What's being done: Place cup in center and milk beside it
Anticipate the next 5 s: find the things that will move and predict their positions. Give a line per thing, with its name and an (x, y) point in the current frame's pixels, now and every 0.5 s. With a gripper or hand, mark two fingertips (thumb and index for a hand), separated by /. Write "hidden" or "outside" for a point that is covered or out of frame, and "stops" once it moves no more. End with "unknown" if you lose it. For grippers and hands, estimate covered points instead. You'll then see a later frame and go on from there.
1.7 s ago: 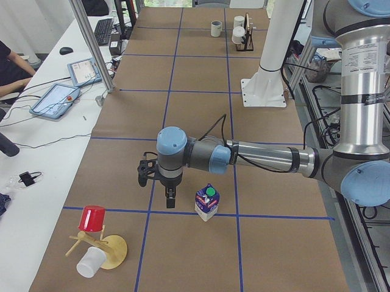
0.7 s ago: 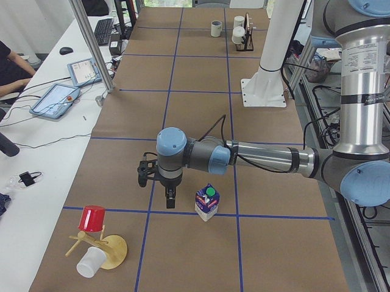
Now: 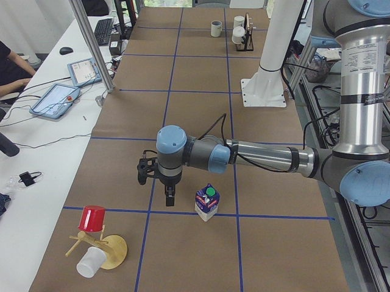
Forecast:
white mug: (216, 29) (216, 29) (216, 29) (216, 29) (216, 29) (216, 29) (216, 29) (216, 28) (214, 27) (213, 27) (203, 30)
robot's left gripper: (169, 203)/(170, 182) (161, 201)/(162, 181) (158, 206)/(161, 185) (163, 202)/(167, 182) stops
robot's right gripper: (196, 6)/(198, 1) (195, 6)/(197, 1) (196, 6)/(198, 1) (197, 6)/(198, 2) (205, 11)/(204, 7) (212, 16)/(209, 13) (215, 22)/(211, 19) (214, 25)/(211, 23) (214, 27)/(211, 26) (213, 27)/(213, 27) (200, 23)/(200, 23)

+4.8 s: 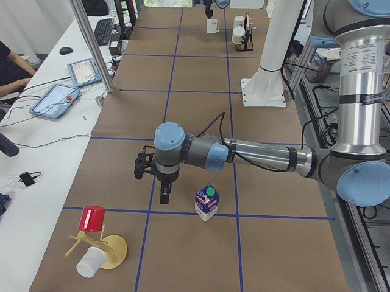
white mug: (212, 26) (192, 36) (173, 45) (167, 58) (169, 72) (170, 80) stops
human hand on the right: (34, 73)/(37, 75) (34, 73)/(37, 75) (34, 73)/(37, 75) (34, 73)/(37, 75) (34, 73)/(37, 75) (34, 73)/(37, 75) (34, 73)/(37, 75) (34, 73)/(37, 75) (35, 71)/(39, 73) (38, 67)/(43, 67) (46, 63)/(52, 61)
human hand on the left: (30, 78)/(32, 82) (30, 78)/(32, 82) (30, 78)/(32, 82) (30, 78)/(32, 82) (30, 78)/(32, 82) (30, 78)/(32, 82) (30, 78)/(32, 82) (30, 78)/(32, 82) (28, 81)/(29, 85) (24, 86)/(24, 91) (27, 81)/(28, 86)
robot's left gripper: (165, 201)/(168, 181) (165, 202)/(168, 181) (165, 201)/(168, 180) (165, 202)/(168, 181) (166, 203)/(168, 182) (165, 203)/(168, 182) (165, 202)/(168, 181) (174, 195)/(176, 174) (202, 205)/(196, 183) (208, 208)/(199, 188) (205, 205)/(194, 186)
robot's right gripper: (209, 25)/(209, 25) (186, 21)/(186, 21) (168, 34)/(168, 34) (166, 61)/(166, 61) (169, 73)/(169, 73) (169, 75)/(170, 75) (167, 76)/(168, 71) (158, 65)/(161, 59) (157, 55)/(160, 50) stops

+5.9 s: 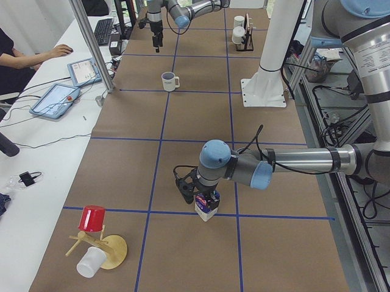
blue and white milk carton: (207, 203) (207, 203) (207, 203) (207, 203) (207, 203) (198, 192) (189, 181) (179, 168) (167, 133) (156, 99) (162, 88)
human hand on the right: (66, 54)/(73, 50) (66, 54)/(72, 50) (66, 54)/(72, 50) (67, 52)/(73, 49) (77, 35)/(83, 32) (74, 40)/(80, 37) (69, 46)/(75, 43) (65, 52)/(71, 49) (66, 52)/(72, 49) (65, 53)/(71, 50) (36, 69)/(41, 69)
robot's left gripper: (207, 206)/(196, 187) (209, 206)/(198, 187) (212, 207)/(201, 189) (213, 207)/(202, 189) (213, 206)/(203, 189) (211, 201)/(205, 192) (205, 190)/(200, 181) (180, 164)/(176, 155) (160, 122)/(158, 114) (156, 93)/(155, 87) (163, 83)/(163, 77)
robot's right gripper: (158, 54)/(161, 48) (158, 54)/(161, 49) (158, 54)/(161, 49) (159, 54)/(162, 49) (159, 54)/(162, 49) (160, 54)/(162, 49) (160, 54)/(163, 48) (162, 53)/(165, 48) (166, 51)/(168, 46) stops

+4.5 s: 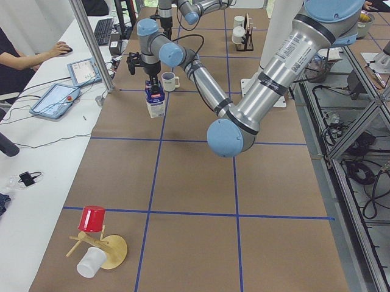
blue and white milk carton: (155, 99) (162, 89) (167, 86) stops
human hand on the right: (66, 52)/(72, 49) (36, 69)/(41, 68) (35, 71)/(39, 71) stops
human hand on the left: (38, 65)/(39, 68) (34, 65)/(39, 68) (31, 75)/(33, 78) (30, 78)/(32, 82) stops
robot's left gripper: (156, 94)/(155, 88) (163, 83)/(163, 78) (168, 81)/(168, 76) (168, 83)/(168, 78) (169, 81)/(169, 76) (170, 82)/(171, 74) (166, 77)/(167, 66) (167, 92)/(168, 80) (162, 124)/(163, 110) (163, 162)/(166, 146) (169, 201)/(171, 182)
robot's right gripper: (167, 50)/(169, 45) (168, 49)/(170, 44) (168, 49)/(170, 44) (168, 49)/(171, 44) (168, 49)/(171, 44) (168, 49)/(171, 44) (169, 48)/(171, 43) (168, 43)/(170, 38) (171, 30)/(171, 25) (175, 18)/(175, 13) (179, 11)/(181, 7)

